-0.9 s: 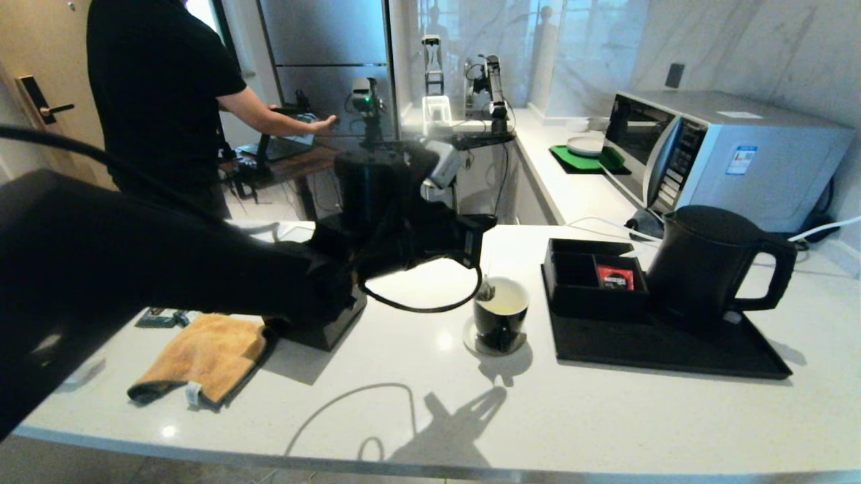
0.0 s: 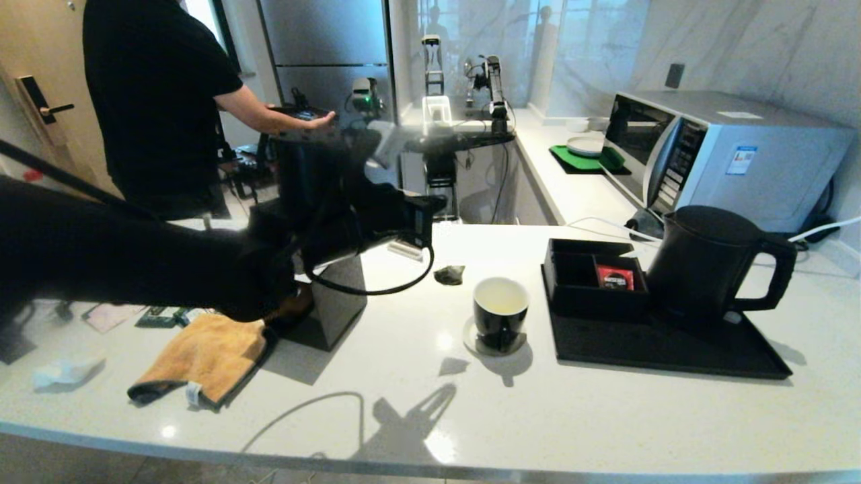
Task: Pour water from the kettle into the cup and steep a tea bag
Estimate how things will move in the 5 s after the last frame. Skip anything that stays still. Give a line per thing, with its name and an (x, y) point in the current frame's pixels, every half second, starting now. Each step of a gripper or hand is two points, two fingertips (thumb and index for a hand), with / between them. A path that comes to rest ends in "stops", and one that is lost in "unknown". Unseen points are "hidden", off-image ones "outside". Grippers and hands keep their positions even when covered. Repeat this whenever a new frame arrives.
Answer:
tea bag: (449, 276) (411, 250) (371, 233) (346, 225) (336, 223) (324, 232) hidden hidden hidden hidden hidden
person's right hand: (315, 120)/(334, 114) outside (311, 105)/(320, 120) (278, 91)/(287, 99) (258, 97)/(269, 106) (258, 110)/(269, 120) (260, 119)/(270, 129) (262, 127)/(272, 136) outside outside outside
robot's left gripper: (442, 198)/(444, 199) (404, 170)/(406, 171) (361, 149)/(362, 149) (331, 140)/(332, 140) (312, 142)/(313, 142) (297, 152)/(298, 152) (291, 169)/(293, 169) (294, 184)/(295, 184) (300, 195)/(301, 195) (304, 204)/(305, 204) (292, 205)/(321, 206)

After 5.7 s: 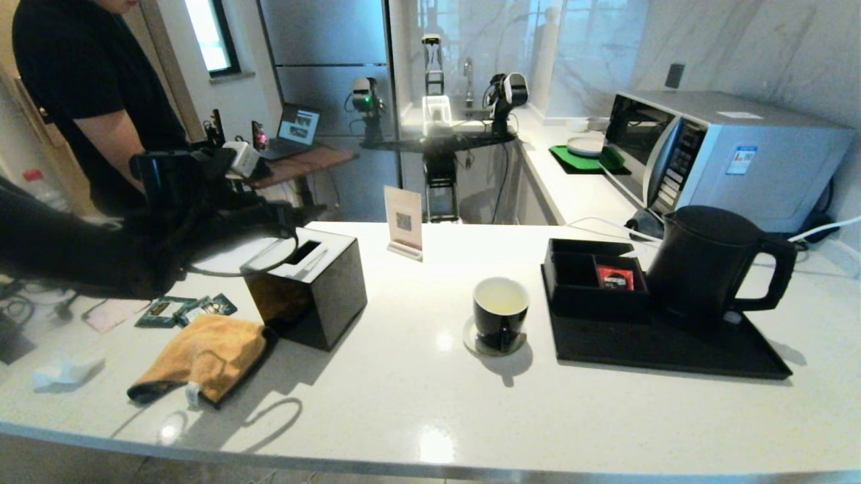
person's right hand: outside outside outside (249, 183)/(249, 195) (263, 192)/(258, 209) (253, 195)/(246, 212) (219, 180)/(208, 194) (184, 163)/(172, 176) (155, 149)/(143, 161) (172, 156)/(161, 169) (191, 158)/(181, 173)
robot's left gripper: (281, 204)/(324, 205) (268, 184)/(316, 186) (255, 184)/(297, 185) (250, 192)/(251, 192) (190, 241)/(192, 241) (104, 352)/(107, 352) outside outside stops

